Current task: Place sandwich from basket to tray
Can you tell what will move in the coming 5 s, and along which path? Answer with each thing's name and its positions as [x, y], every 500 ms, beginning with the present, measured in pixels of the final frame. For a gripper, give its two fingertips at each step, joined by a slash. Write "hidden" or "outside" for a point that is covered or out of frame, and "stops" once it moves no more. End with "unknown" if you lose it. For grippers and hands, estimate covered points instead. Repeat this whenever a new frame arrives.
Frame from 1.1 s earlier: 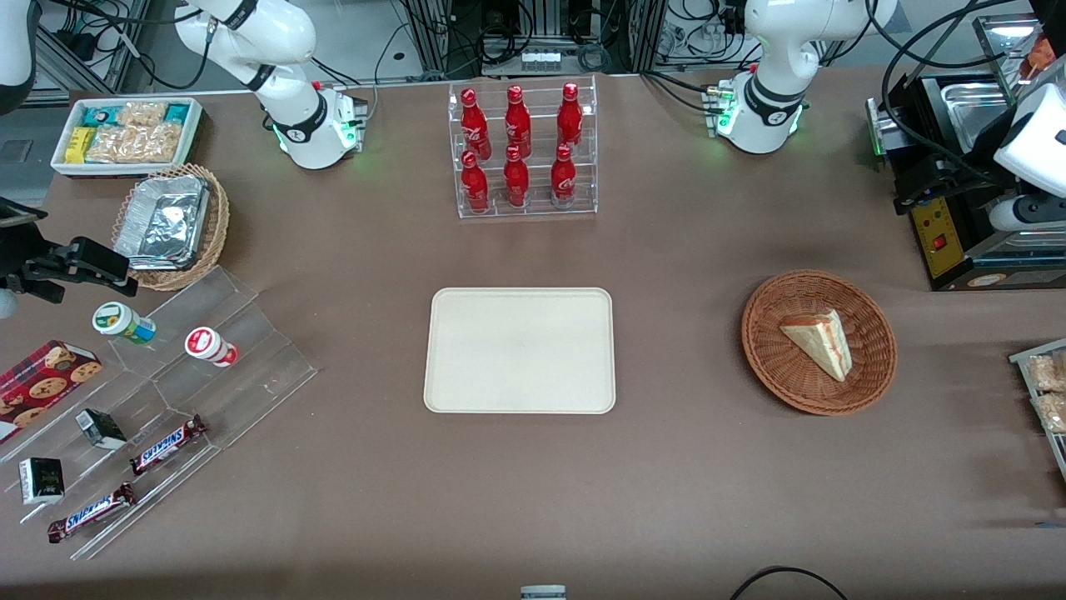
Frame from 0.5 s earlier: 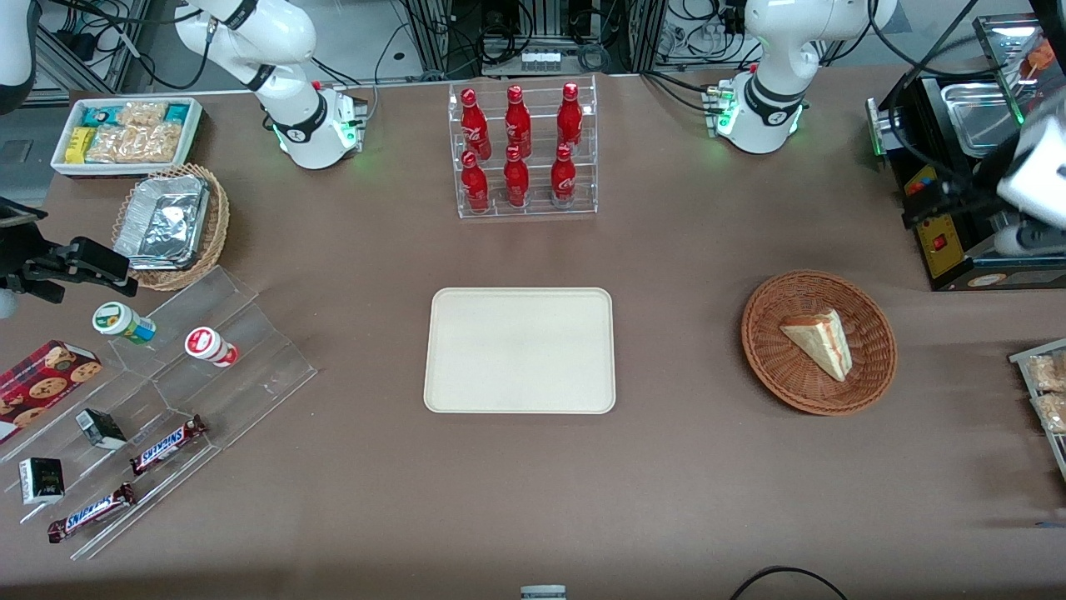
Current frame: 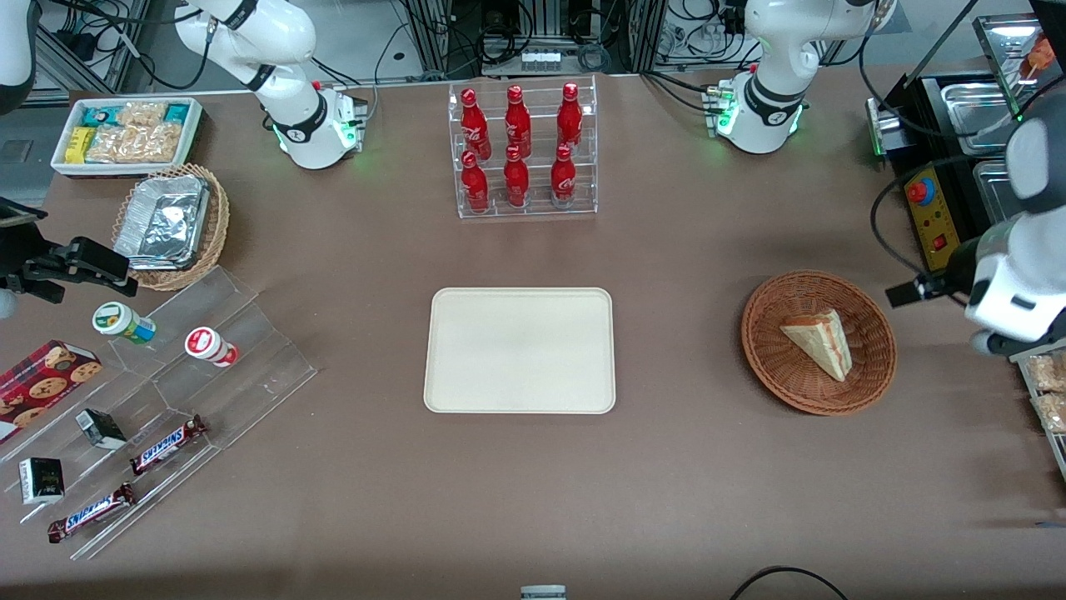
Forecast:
triangular sandwich: [820, 342] [820, 342] [820, 342] [820, 342] [820, 344] [820, 345] [814, 339] [743, 325] [642, 330] [584, 340] [556, 346]
gripper: [894, 295]/[953, 274] [874, 339]/[910, 304] [838, 341]/[866, 308] [830, 344]/[857, 312] [815, 344]/[841, 312] [812, 338]/[827, 319] [818, 327]/[827, 318] [739, 297]/[747, 293] [629, 297]/[638, 294] [568, 323]/[576, 321] [550, 327]/[558, 326]

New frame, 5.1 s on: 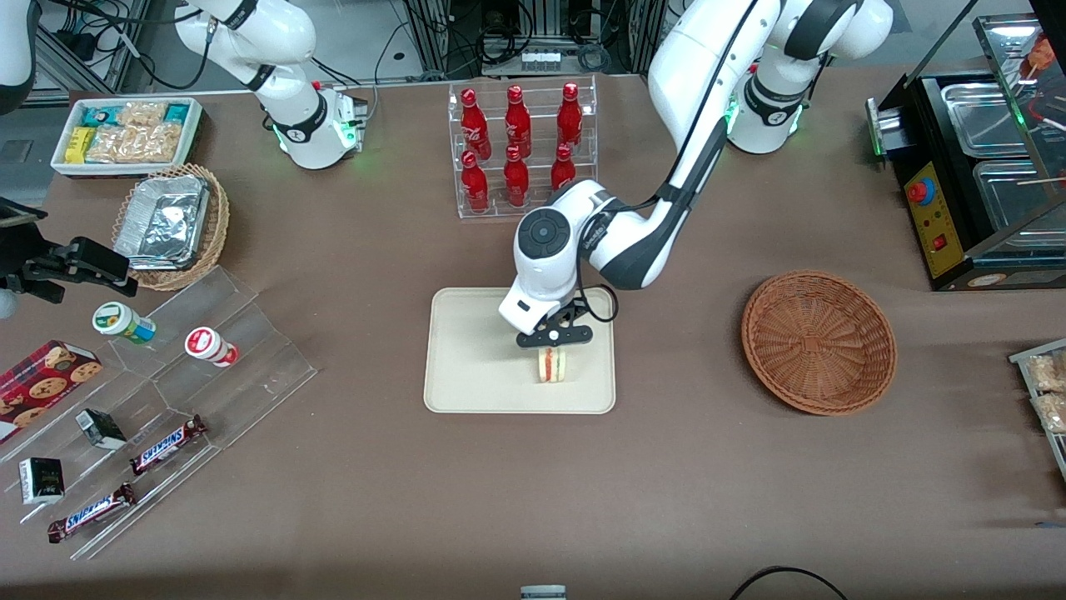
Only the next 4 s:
gripper: [549, 327]/[557, 326] [553, 330]/[560, 329] [542, 334]/[570, 330] [594, 307]/[648, 288] [683, 298]/[743, 276] [808, 275]/[872, 257] [840, 257]/[903, 245] [871, 221]/[934, 208] [890, 224]/[957, 210]

